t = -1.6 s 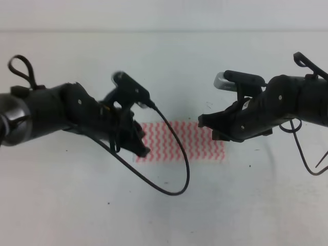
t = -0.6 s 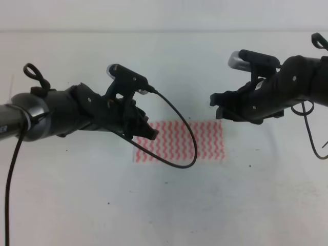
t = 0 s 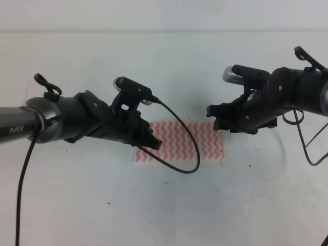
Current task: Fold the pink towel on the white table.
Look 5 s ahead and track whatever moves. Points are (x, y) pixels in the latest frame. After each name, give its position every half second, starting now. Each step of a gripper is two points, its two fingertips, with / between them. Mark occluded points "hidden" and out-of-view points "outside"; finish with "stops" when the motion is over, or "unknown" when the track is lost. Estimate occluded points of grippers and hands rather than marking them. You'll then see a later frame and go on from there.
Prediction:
pink zigzag towel: (179, 142) (179, 142) (179, 142) (179, 142) (179, 142) (180, 142) (182, 143) (181, 142) (176, 143) (173, 144) (171, 145)
robot's left gripper: (150, 131)/(150, 131) (150, 135)/(150, 135) (151, 138)/(151, 139) (151, 140)/(151, 140) (152, 142)/(152, 142) (154, 145)/(154, 145) (155, 149)/(155, 149) (155, 148)/(155, 148) (154, 148)/(154, 148) (155, 143)/(155, 143) (157, 135)/(157, 135)
robot's right gripper: (220, 130)/(222, 131) (217, 134)/(220, 134) (217, 144)/(219, 145) (212, 149)/(214, 149) (213, 146)/(214, 146) (214, 143)/(214, 143) (214, 136)/(214, 136) (212, 130)/(212, 130) (198, 131)/(198, 131) (189, 128)/(189, 128) (189, 129)/(189, 129)

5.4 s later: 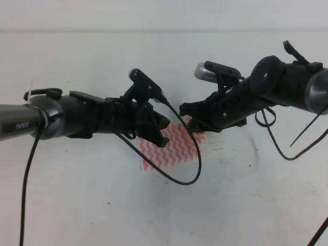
pink zigzag towel: (171, 145) (171, 145) (172, 145) (172, 145) (169, 145) (167, 146) (163, 148) (161, 148) stops
robot's left gripper: (168, 125)/(168, 125) (168, 121)/(168, 121) (158, 126)/(158, 126) (155, 149)/(155, 150) (155, 154)/(155, 154) (154, 153)/(154, 153) (148, 150)/(148, 150) (144, 146)/(144, 146) (143, 150)/(143, 150) stops
robot's right gripper: (189, 128)/(189, 128) (189, 128)/(189, 128) (189, 128)/(189, 128) (189, 129)/(189, 129) (178, 130)/(178, 130) (169, 131)/(169, 131) (169, 131)/(169, 131) (169, 130)/(169, 130) (169, 130)/(169, 130) (165, 131)/(165, 131) (159, 133)/(159, 133)

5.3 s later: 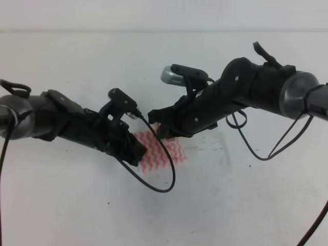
robot's left gripper: (144, 150)/(144, 150) (144, 150)/(144, 150) (144, 150)/(144, 150) (144, 150)/(144, 150) (144, 150)/(144, 150) (144, 150)/(144, 150) (144, 150)/(144, 150) (144, 150)/(144, 150) (144, 150)/(144, 150) (143, 148)/(143, 148) (138, 131)/(138, 131)
robot's right gripper: (158, 132)/(158, 132) (158, 132)/(158, 132) (156, 132)/(156, 132) (154, 135)/(154, 135) (153, 137)/(153, 137) (152, 138)/(152, 138) (151, 139)/(152, 139) (150, 139)/(150, 139) (150, 140)/(150, 140) (147, 140)/(148, 140) (147, 139)/(149, 139)

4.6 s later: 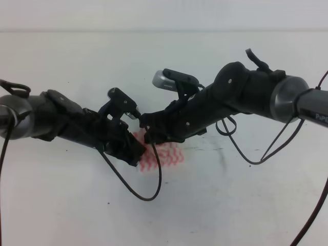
robot's left gripper: (143, 145)/(143, 145) (137, 128)/(137, 128) (123, 116)/(123, 116) (122, 124)/(123, 124) (126, 137)/(129, 135) (129, 147)/(132, 146) (129, 146)/(131, 145) (131, 142)/(131, 142) (133, 136)/(133, 136) (135, 130)/(135, 130) (138, 131)/(139, 131)
robot's right gripper: (147, 140)/(148, 140) (150, 139)/(151, 139) (161, 143)/(162, 143) (167, 131)/(168, 131) (177, 124)/(178, 124) stops

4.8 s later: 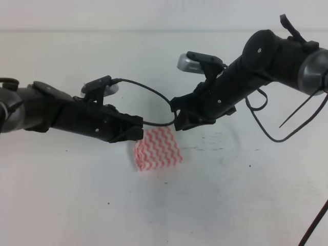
robot's left gripper: (138, 132)/(138, 132) (137, 122)/(139, 122) (142, 114)/(143, 114) (141, 137)/(141, 137) (145, 138)/(145, 138) (153, 159)/(153, 159) (152, 156)/(152, 156) (150, 156)/(150, 156) (147, 130)/(147, 130) (145, 127)/(145, 127) (143, 123)/(143, 123)
robot's right gripper: (177, 125)/(178, 125) (177, 126)/(178, 126) (181, 125)/(181, 125) (187, 116)/(187, 116) (188, 113)/(188, 113) (189, 109)/(189, 109) (189, 109)/(189, 109) (189, 109)/(189, 109) (186, 115)/(186, 115) (180, 127)/(180, 127) (175, 140)/(175, 140)

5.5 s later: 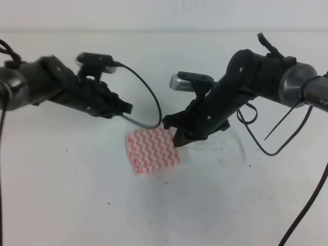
pink zigzag towel: (153, 149) (153, 149) (153, 149) (153, 148) (153, 148) (153, 148) (153, 148) (153, 148) (153, 148) (157, 150) (163, 153)
robot's left gripper: (130, 112)/(130, 112) (166, 133)/(166, 133) (174, 156)/(174, 156) (171, 135)/(171, 135) (139, 95)/(139, 95) (66, 110)/(66, 110) (99, 127)/(99, 127) (161, 119)/(161, 119) (166, 132)/(166, 132) (171, 148)/(171, 148) (184, 135)/(184, 135)
robot's right gripper: (179, 136)/(179, 136) (208, 101)/(208, 101) (212, 97)/(212, 97) (214, 91)/(214, 91) (235, 62)/(235, 62) (278, 77)/(278, 77) (295, 82)/(295, 82) (298, 78)/(298, 78) (301, 70)/(301, 70) stops

